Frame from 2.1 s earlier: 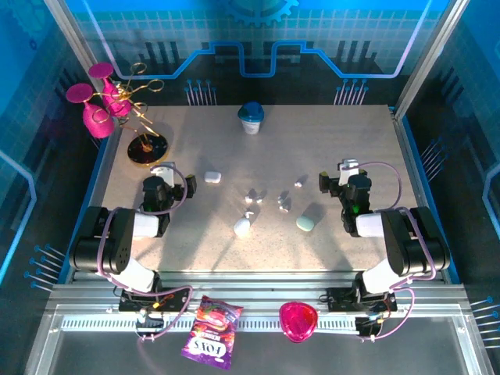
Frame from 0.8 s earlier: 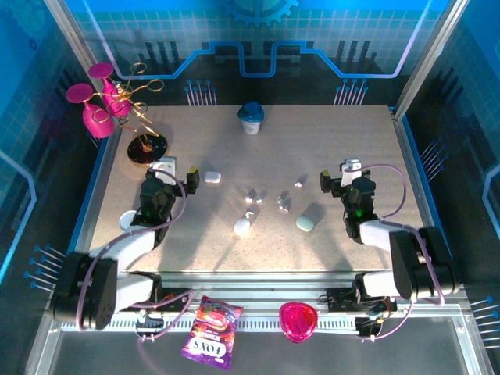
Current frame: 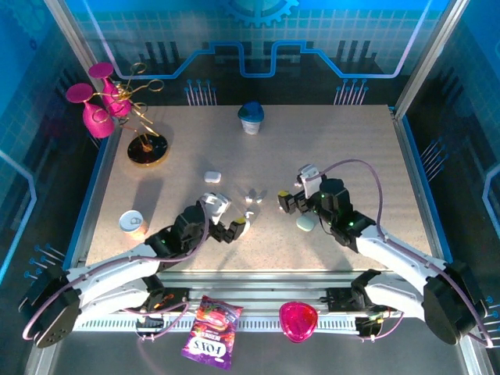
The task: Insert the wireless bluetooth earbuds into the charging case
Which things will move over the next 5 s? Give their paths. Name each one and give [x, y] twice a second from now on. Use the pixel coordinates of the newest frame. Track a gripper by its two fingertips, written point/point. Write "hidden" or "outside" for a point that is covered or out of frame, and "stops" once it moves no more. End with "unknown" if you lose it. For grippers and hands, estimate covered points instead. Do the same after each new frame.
mint green charging case: [305, 223] [305, 223] hidden hidden hidden [293, 217] [284, 210] [278, 211] [272, 211] stops
robot's left gripper: [219, 202]/[242, 218] [223, 219]/[244, 232] [226, 216]/[248, 229] [226, 213]/[247, 227] [226, 213]/[247, 228] [226, 210]/[248, 225] [243, 203]/[258, 225] [264, 200]/[265, 227] [268, 208]/[265, 227] [268, 211]/[267, 225] [269, 210]/[268, 221]
robot's right gripper: [282, 191]/[307, 177] [291, 211]/[317, 204] [293, 228]/[318, 222] [287, 232]/[306, 226] [294, 233]/[307, 229] [294, 227]/[302, 224] [283, 219]/[288, 214] [278, 220]/[280, 214] [276, 222]/[277, 216] stops

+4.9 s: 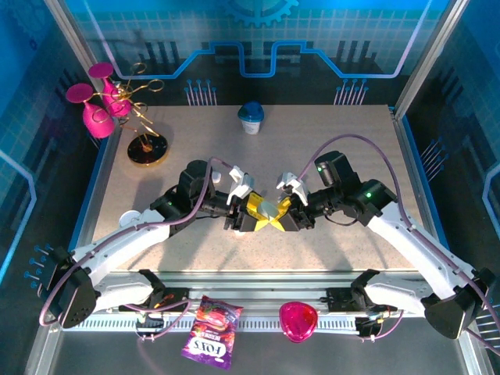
mint green charging case: [268, 210] [269, 210] [268, 209] [264, 210] [262, 195] [258, 195] [254, 197] [253, 200] stops
robot's left gripper: [269, 210]/[268, 222] [268, 212]/[268, 220] [268, 210]/[267, 219] [263, 212]/[263, 222] [261, 192]/[264, 201] [259, 190]/[261, 200] [253, 197]/[255, 207] [251, 198]/[252, 207] [254, 202]/[254, 212] stops
robot's right gripper: [274, 221]/[275, 215] [274, 222]/[276, 215] [276, 215]/[280, 201] [278, 202]/[288, 180] [296, 173]/[314, 171] [291, 199]/[311, 199] [277, 197]/[292, 195] [271, 198]/[280, 189] [259, 199]/[261, 191] [259, 195]/[259, 193] [258, 194]/[258, 193]

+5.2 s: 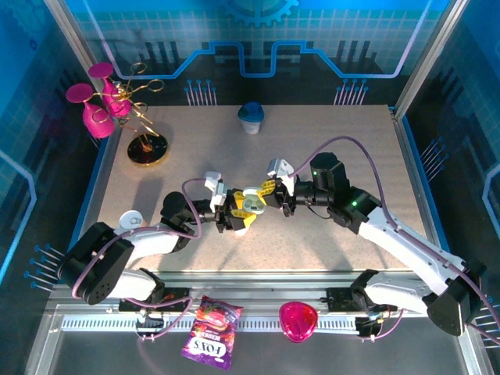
mint green earbud: hidden hidden hidden hidden hidden [280, 201] [280, 201] hidden hidden hidden [292, 204]
robot's right gripper: [258, 193]/[259, 192] [259, 192]/[259, 191] [258, 192]/[259, 191] [257, 195]/[260, 186] [279, 181]/[290, 167] [288, 186]/[301, 186] [271, 192]/[281, 189] [266, 202]/[275, 197] [272, 201]/[282, 196] [275, 197]/[287, 192] [279, 196]/[290, 191]

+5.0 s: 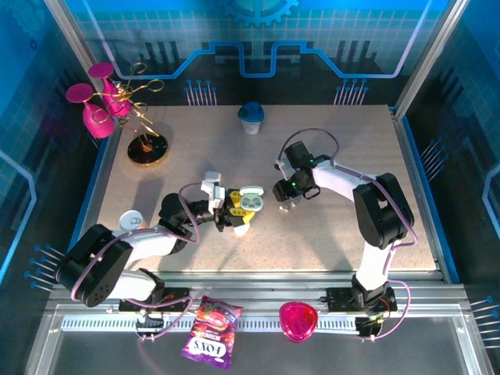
mint green earbud: [292, 204] [292, 204] hidden hidden [297, 213] hidden hidden hidden [300, 221] stops
robot's right gripper: [279, 196]/[290, 191] [281, 203]/[292, 198] [288, 214]/[299, 209] [293, 217]/[306, 214] [285, 207]/[298, 205] [290, 219]/[303, 218] [292, 222]/[305, 221] [293, 217]/[305, 217] [294, 217]/[302, 217] stops

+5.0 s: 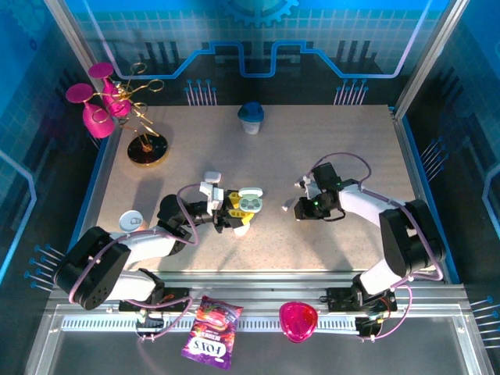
robot's right gripper: [297, 215]/[300, 215] [297, 215]/[302, 215] [293, 219]/[302, 219] [294, 215]/[304, 214] [293, 218]/[302, 218] [293, 219]/[300, 220] [291, 221]/[297, 222] [291, 221]/[295, 221] [291, 222]/[294, 222] [290, 222]/[293, 222] [306, 210]/[309, 210]

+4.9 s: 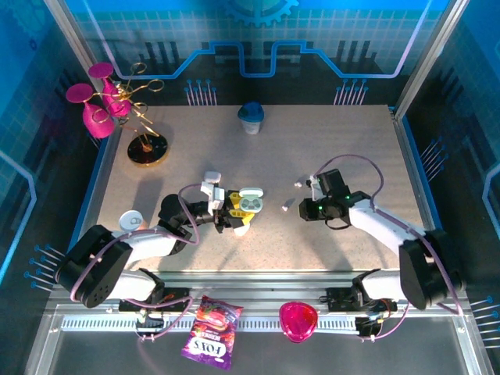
robot's right gripper: [302, 212]/[305, 211] [315, 200]/[318, 199] [310, 191]/[312, 191] [289, 191]/[291, 191] [285, 192]/[286, 191] [262, 193]/[264, 193] [262, 196]/[263, 195] [258, 199]/[272, 190] [283, 189]/[297, 187] [268, 195]/[282, 195] [253, 191]/[263, 189]

